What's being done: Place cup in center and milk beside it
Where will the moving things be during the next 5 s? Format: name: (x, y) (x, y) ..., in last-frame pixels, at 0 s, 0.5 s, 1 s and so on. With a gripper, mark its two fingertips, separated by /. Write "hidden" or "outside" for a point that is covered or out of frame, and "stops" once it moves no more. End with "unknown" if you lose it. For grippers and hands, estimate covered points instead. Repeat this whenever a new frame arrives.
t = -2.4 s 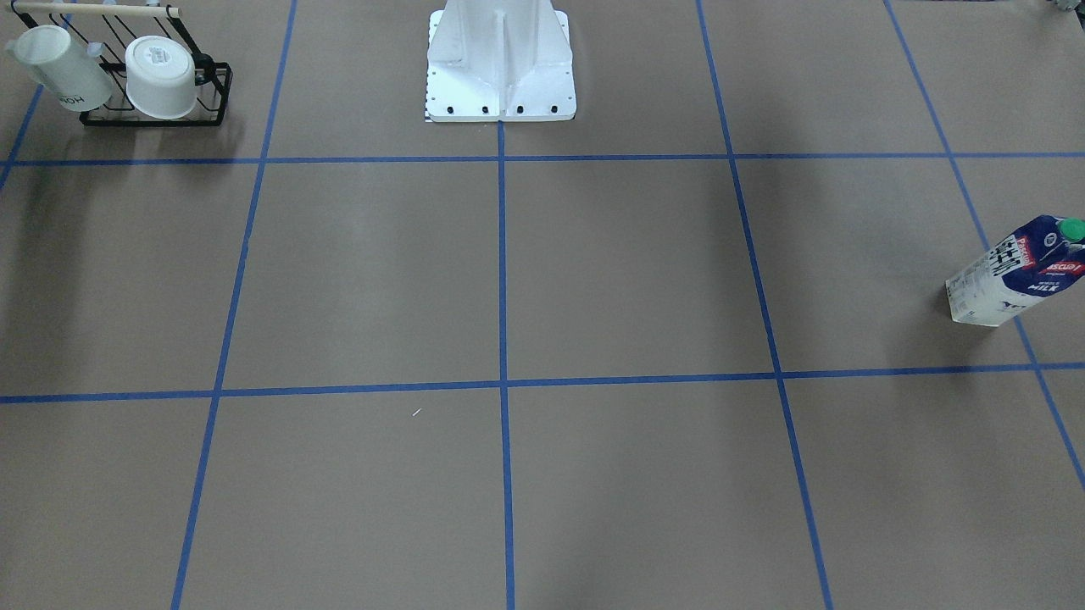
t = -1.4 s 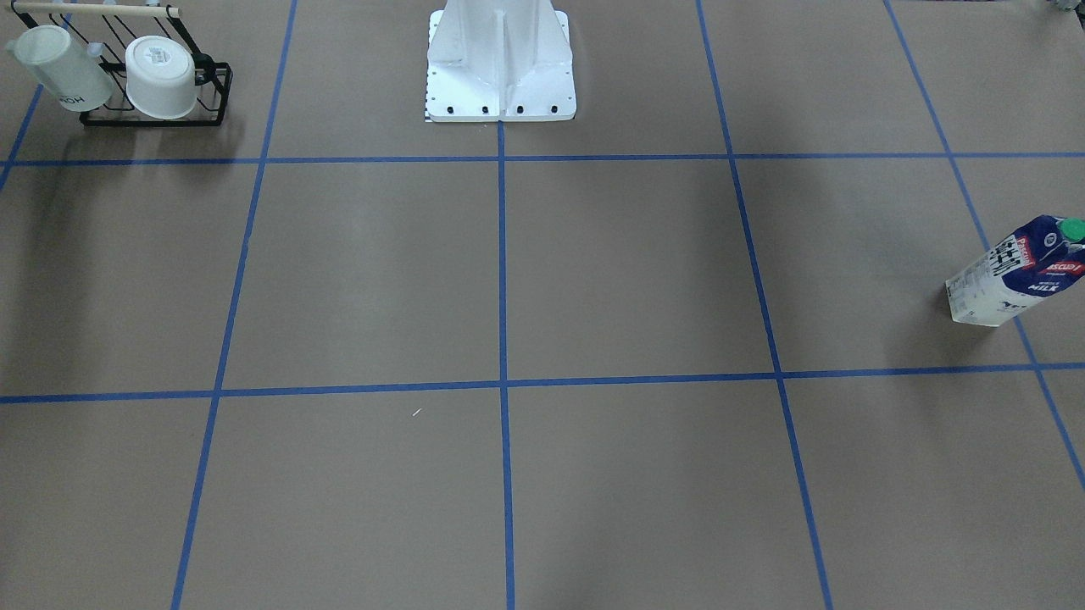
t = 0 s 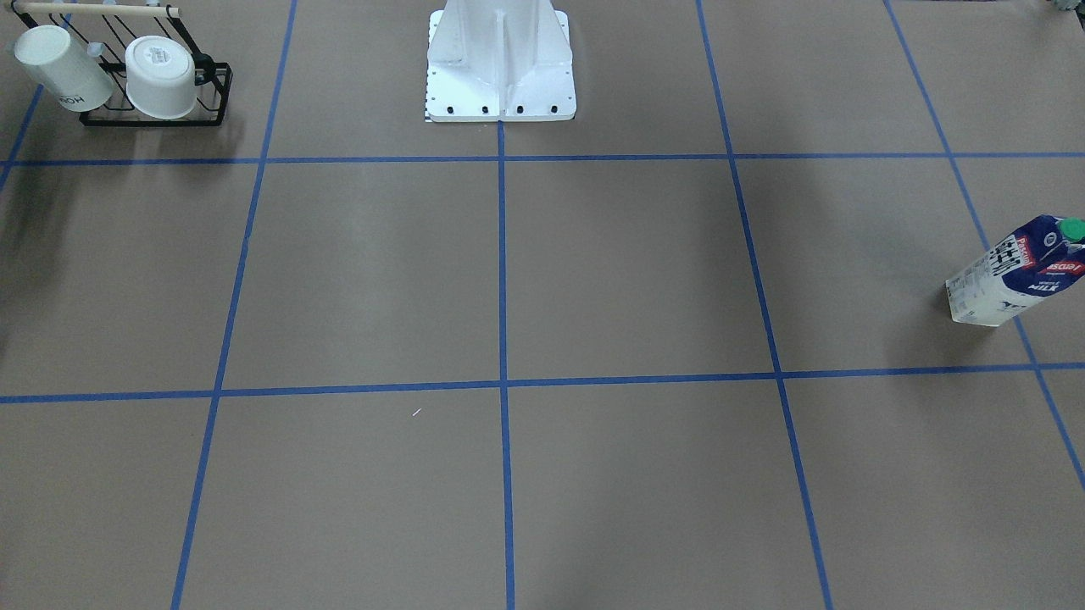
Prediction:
white mug: hidden hidden hidden hidden hidden (361, 337) (465, 288) (509, 263) stops
robot's right gripper: outside outside outside outside (143, 390)/(139, 392) (375, 332)/(372, 333) (512, 277)/(509, 277) (533, 253)/(530, 253) (527, 255)/(524, 255) (535, 264)/(511, 267) (557, 242)/(485, 248)

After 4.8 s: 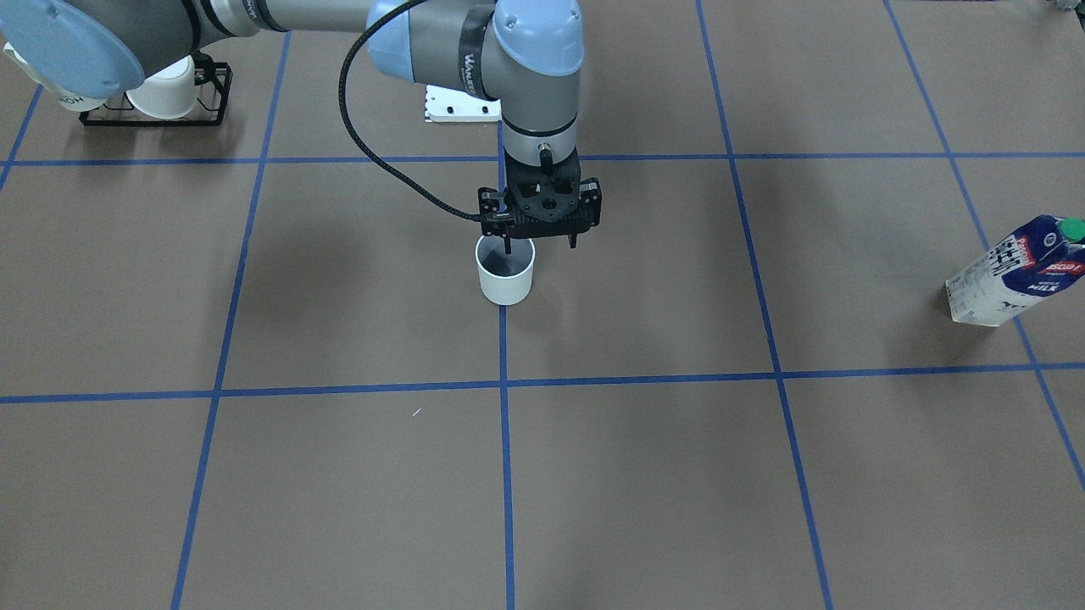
blue and white milk carton: (1017, 271) (1017, 271) (1017, 271) (1017, 271) (1017, 271) (1017, 271) (1017, 271) (1017, 271) (974, 261) (901, 252) (769, 244)
robot's left gripper: outside outside outside outside outside/(1083, 222) outside/(1035, 225) (1066, 249)/(1019, 236) (1052, 249)/(1024, 242) (1031, 234)/(1005, 225) (941, 234)/(913, 228) (762, 212)/(730, 211)
robot's right gripper: (560, 250)/(501, 257) (492, 283)/(409, 291) (118, 409)/(3, 433) outside outside outside stops

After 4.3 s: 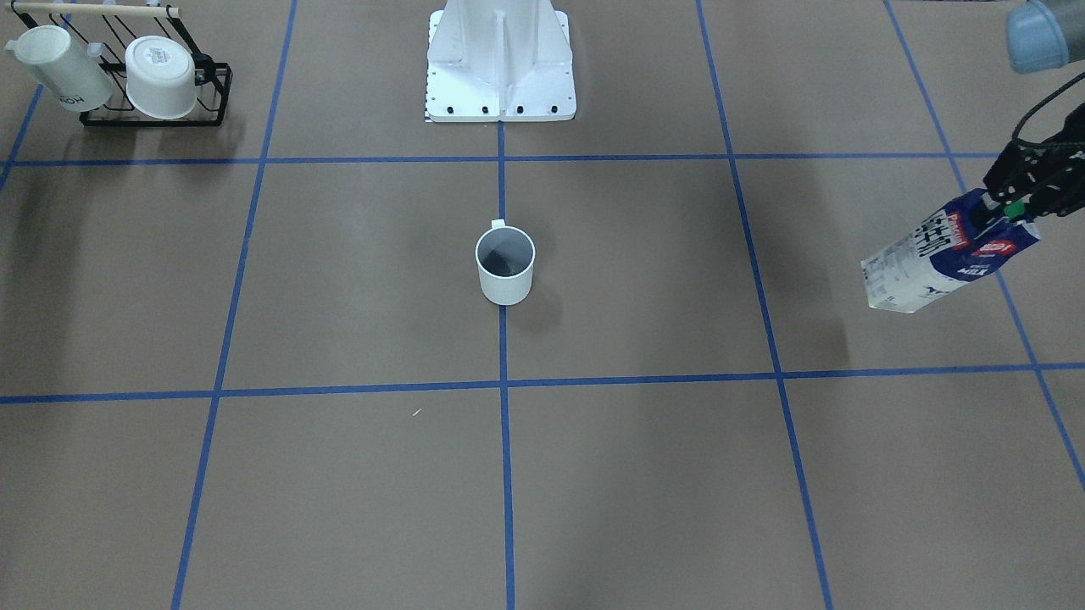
blue and white milk carton: (946, 254) (814, 247) (681, 240) (575, 235) (570, 238) stops
robot's left gripper: (987, 231)/(961, 224) (830, 223)/(798, 221) (653, 206)/(622, 207) (587, 216)/(556, 217) (582, 226)/(549, 227) (616, 229)/(546, 228) (767, 254)/(689, 245) (993, 249)/(919, 241) outside outside outside

